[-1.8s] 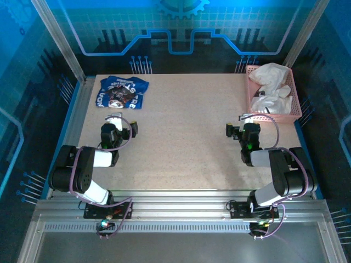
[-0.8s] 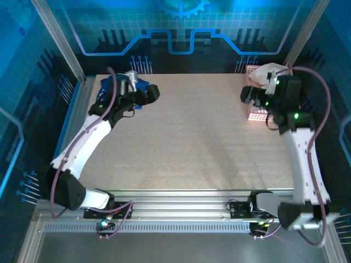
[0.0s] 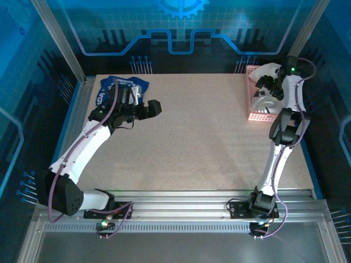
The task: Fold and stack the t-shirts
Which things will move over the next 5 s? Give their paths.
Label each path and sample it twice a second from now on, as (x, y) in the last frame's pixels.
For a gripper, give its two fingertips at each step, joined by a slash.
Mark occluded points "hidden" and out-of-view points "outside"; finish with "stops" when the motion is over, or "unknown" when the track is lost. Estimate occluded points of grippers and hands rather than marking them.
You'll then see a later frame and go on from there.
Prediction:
white t-shirt: (271, 89) (271, 90) (264, 51) (237, 38) (188, 106) (182, 129) (182, 129) (182, 128) (182, 128) (184, 125) (187, 123)
robot's left gripper: (143, 112)/(160, 108) (134, 114)/(151, 108) (127, 110)/(144, 104) (126, 101)/(143, 95) (123, 108)/(140, 102) (128, 135)/(145, 128) (153, 132)/(163, 126) (162, 146)/(172, 141) (160, 143)/(160, 142) (141, 94)/(141, 94) (140, 97)/(141, 97)
robot's right gripper: (258, 88)/(272, 96) (259, 100)/(260, 101) (260, 39)/(261, 39) (233, 10)/(233, 10) (183, 90)/(185, 91) (202, 108)/(219, 115) (205, 129)/(212, 133) (195, 134)/(201, 136) (202, 126)/(203, 126) (222, 94)/(222, 94) (245, 93)/(245, 93)

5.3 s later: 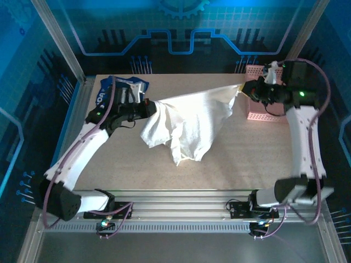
white t-shirt: (189, 121) (186, 123) (186, 123) (187, 122) (187, 121) (189, 123) (190, 131) (190, 140) stops
robot's left gripper: (155, 107)/(155, 107) (129, 108)/(139, 99) (148, 150)/(160, 148) (150, 145)/(161, 145) (157, 138)/(160, 138) (154, 127)/(155, 127) (134, 114)/(134, 114) (129, 122)/(132, 119) (119, 138)/(133, 127) (122, 166)/(135, 156) (129, 164)/(130, 163)
robot's right gripper: (241, 89)/(241, 90) (205, 89)/(216, 94) (203, 154)/(215, 158) (198, 155)/(208, 158) (199, 154)/(207, 158) (210, 142)/(210, 142) (247, 126)/(248, 126) (241, 116)/(247, 118) (235, 138)/(248, 145) (232, 168)/(243, 177) (232, 169)/(243, 176)

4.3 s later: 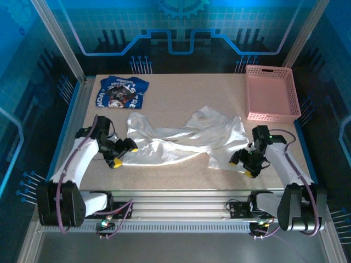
robot's left gripper: (122, 162)/(136, 151) (126, 168)/(134, 161) (132, 149)/(132, 148) (140, 130)/(142, 129) (131, 127)/(140, 118) (141, 123)/(149, 114) (143, 127)/(151, 120) (143, 129)/(147, 125) (144, 126)/(144, 126) (140, 120)/(141, 120) (138, 132)/(138, 132)

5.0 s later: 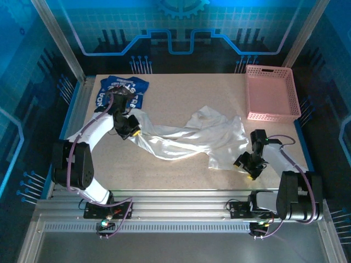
white t-shirt: (193, 138) (192, 139) (191, 139) (188, 133) (184, 117) (186, 97) (192, 112) (198, 144) (190, 149) (186, 152) (186, 152)
robot's left gripper: (138, 132)/(138, 132) (129, 145)/(130, 145) (125, 148)/(125, 148) (123, 142)/(123, 142) (102, 72)/(102, 72) (84, 44)/(85, 44) (102, 65)/(102, 65) (122, 146)/(122, 146) (122, 164)/(130, 152) (125, 140)/(133, 133) (131, 140)/(137, 136)
robot's right gripper: (237, 167)/(247, 175) (238, 168)/(246, 175) (242, 171)/(244, 172) (243, 163)/(243, 164) (260, 91)/(260, 91) (294, 55)/(295, 55) (282, 60)/(282, 61) (257, 116)/(257, 117) (254, 138)/(255, 138) (253, 144)/(254, 145) (253, 146)/(253, 146)

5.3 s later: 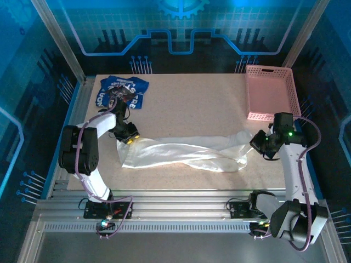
white t-shirt: (186, 152) (186, 151) (187, 141) (185, 121) (181, 98) (179, 94) (185, 68) (178, 52) (186, 116) (185, 128) (185, 131)
robot's left gripper: (132, 141)/(137, 137) (134, 135)/(134, 135) (127, 118)/(127, 118) (98, 62)/(98, 62) (69, 32)/(69, 32) (103, 17)/(103, 17) (98, 6)/(98, 6) (94, 30)/(94, 30) (116, 140)/(117, 140) (109, 159)/(110, 159) (105, 170)/(111, 159)
robot's right gripper: (253, 146)/(253, 146) (252, 146)/(253, 146) (253, 140)/(253, 140) (272, 80)/(272, 80) (293, 58)/(293, 58) (268, 36)/(268, 36) (264, 11)/(264, 12) (269, 41)/(269, 41) (248, 153)/(248, 153) (248, 162)/(249, 163) (246, 161)/(252, 170)

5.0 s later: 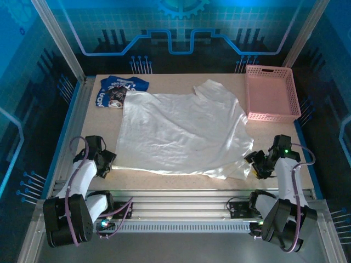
white t-shirt: (185, 131) (185, 131) (185, 131) (185, 131) (185, 131) (185, 129) (185, 126) (185, 125) stops
robot's left gripper: (105, 170)/(111, 159) (105, 162)/(112, 147) (111, 170)/(119, 156) (112, 171)/(116, 162) (112, 170)/(112, 170) (112, 159)/(112, 159) (112, 144)/(112, 143) (116, 138)/(116, 138) (120, 133)/(120, 133) (116, 130)/(124, 116) (118, 146)/(126, 132)
robot's right gripper: (246, 161)/(252, 171) (244, 158)/(250, 169) (242, 159)/(246, 165) (242, 159)/(246, 164) (246, 157)/(246, 157) (247, 152)/(248, 152) (248, 142)/(248, 143) (245, 132)/(245, 132) (246, 124)/(246, 124) (239, 117)/(249, 124) (240, 144)/(251, 154)

